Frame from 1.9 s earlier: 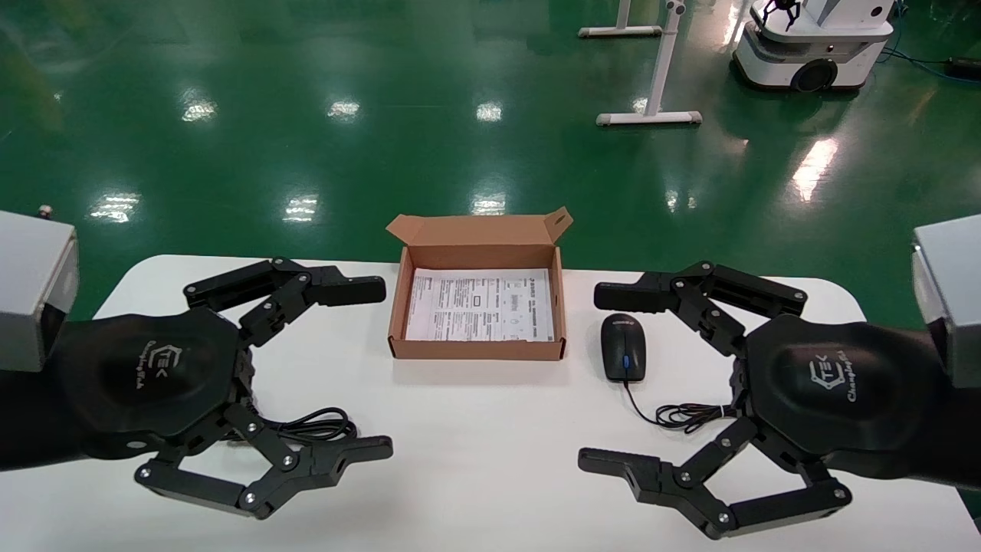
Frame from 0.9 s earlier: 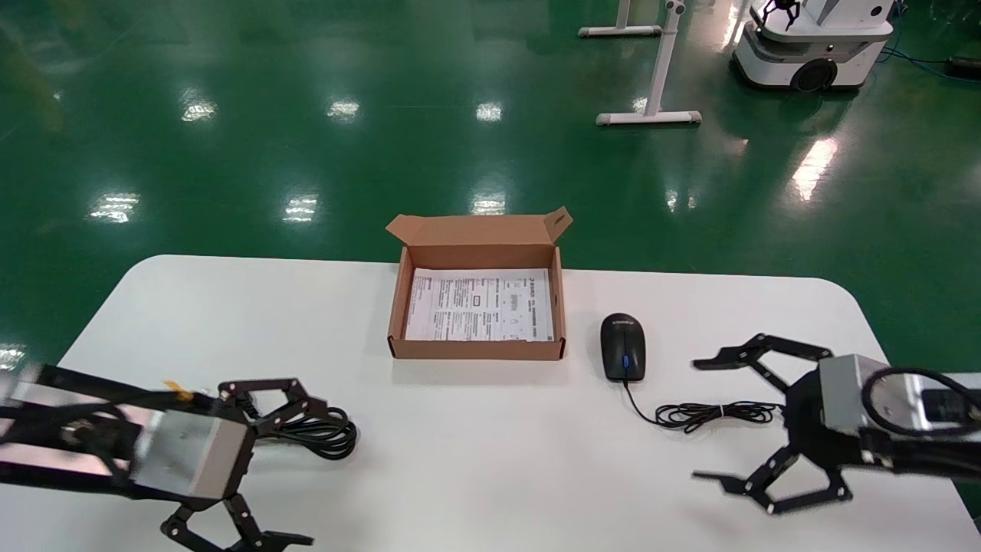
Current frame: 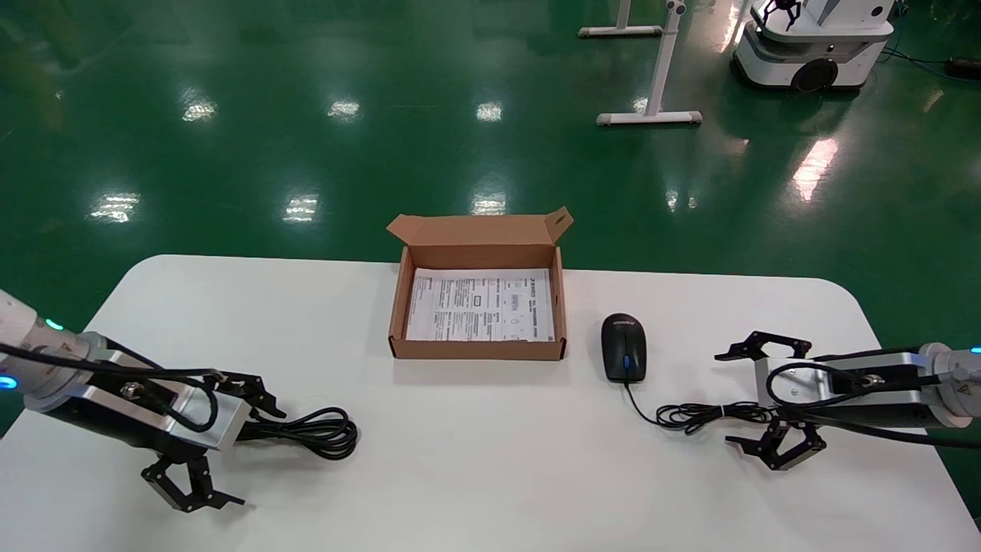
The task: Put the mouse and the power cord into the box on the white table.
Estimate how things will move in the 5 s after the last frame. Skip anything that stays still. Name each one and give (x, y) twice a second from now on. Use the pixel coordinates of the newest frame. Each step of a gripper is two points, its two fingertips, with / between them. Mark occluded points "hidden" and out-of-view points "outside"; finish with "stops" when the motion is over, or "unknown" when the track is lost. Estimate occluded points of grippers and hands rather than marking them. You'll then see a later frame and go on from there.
black wired mouse: (624, 348) (624, 348) (624, 348) (623, 349) (615, 341) (607, 330) (618, 247) (434, 238) (468, 279) (491, 295) (490, 299)
bundled black power cord: (296, 432) (296, 432) (296, 432) (293, 437) (287, 447) (300, 385) hidden hidden hidden (238, 2) (376, 25)
robot's left gripper: (234, 490)/(272, 423) (237, 477)/(273, 413) (240, 474)/(273, 414) (250, 466)/(272, 425) (261, 453)/(269, 439) (283, 390)/(285, 383) (306, 96)/(305, 88) outside outside outside (391, 39)/(390, 30)
robot's right gripper: (736, 431)/(729, 367) (731, 429)/(728, 366) (731, 429)/(729, 369) (725, 419)/(724, 378) (721, 405)/(720, 390) (718, 353)/(718, 347) (659, 167)/(660, 161) (558, 179)/(559, 173) (509, 237)/(509, 232) (502, 252)/(502, 247) (537, 229)/(538, 214)

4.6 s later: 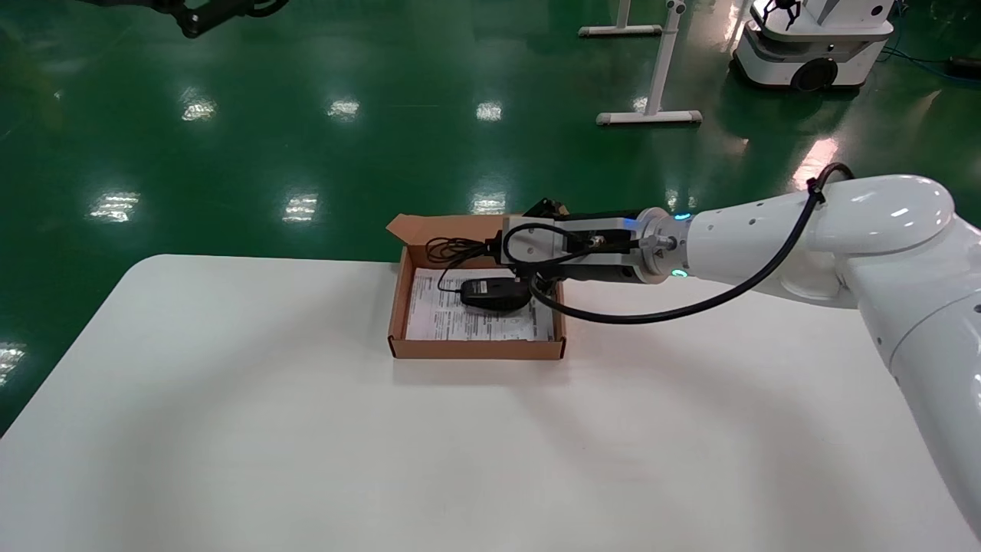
bundled black power cord: (238, 2) (411, 31) (453, 137) (495, 244) (513, 280) stops
robot's left gripper: outside (424, 70)/(422, 62) (500, 213)/(499, 206) (482, 249)/(481, 243) (476, 261)/(475, 251) (489, 272)/(483, 241) (482, 280)/(463, 225) (446, 299)/(424, 225) (390, 379)/(381, 273) (359, 454)/(362, 320) (365, 438)/(365, 310)
robot's right gripper: (501, 252)/(502, 246) (563, 215)/(565, 197) (713, 185)/(727, 138) (733, 198)/(754, 133) (723, 202)/(747, 134) (688, 203)/(718, 136) (656, 219)/(688, 149) (631, 272)/(659, 191) (613, 395)/(625, 282) (610, 452)/(615, 321) (612, 442)/(618, 315)

